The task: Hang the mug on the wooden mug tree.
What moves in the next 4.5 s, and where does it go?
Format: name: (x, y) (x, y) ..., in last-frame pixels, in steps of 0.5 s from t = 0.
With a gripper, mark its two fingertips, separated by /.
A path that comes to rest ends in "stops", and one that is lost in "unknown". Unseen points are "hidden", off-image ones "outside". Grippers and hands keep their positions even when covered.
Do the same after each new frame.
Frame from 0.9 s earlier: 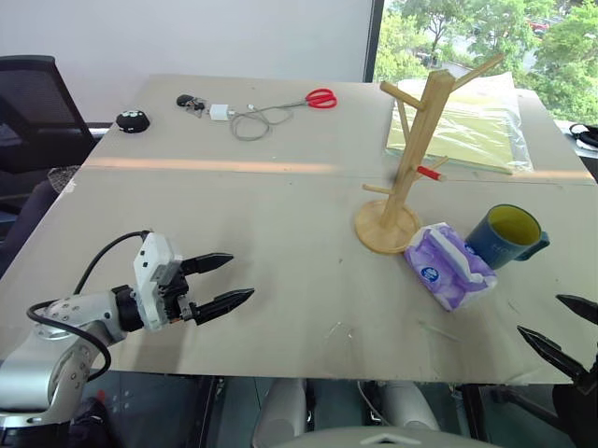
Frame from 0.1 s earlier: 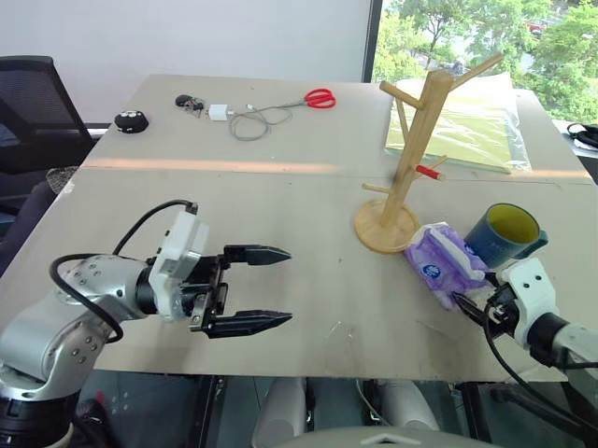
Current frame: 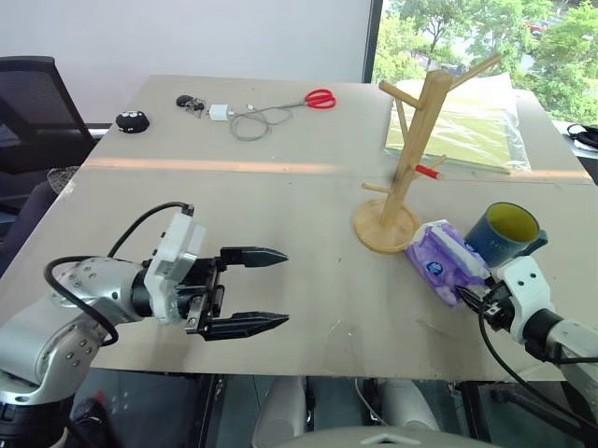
purple tissue pack: (449, 262) (517, 304) (565, 292) (578, 273) (570, 268) stops
blue mug with yellow-green interior: (505, 234) (505, 234) (512, 237) (513, 238) (506, 234) (506, 234) (504, 234) (471, 233) (428, 206) (398, 200)
left gripper: (289, 258)/(290, 317) (290, 252)/(292, 309) (295, 249)/(297, 305) (298, 247)/(301, 303) (300, 245)/(303, 301) (299, 245)/(302, 301) (298, 243)/(302, 299) (290, 235)/(298, 290) (273, 235)/(278, 288) (248, 211)/(259, 264)
right gripper: (456, 287)/(474, 278) (535, 328)/(542, 323) (569, 312)/(573, 310) (563, 277)/(583, 272) (519, 259)/(550, 246) (515, 255)/(542, 242) (520, 249)/(536, 240) (502, 234)/(509, 229) (460, 190)/(466, 186) (427, 190)/(434, 185)

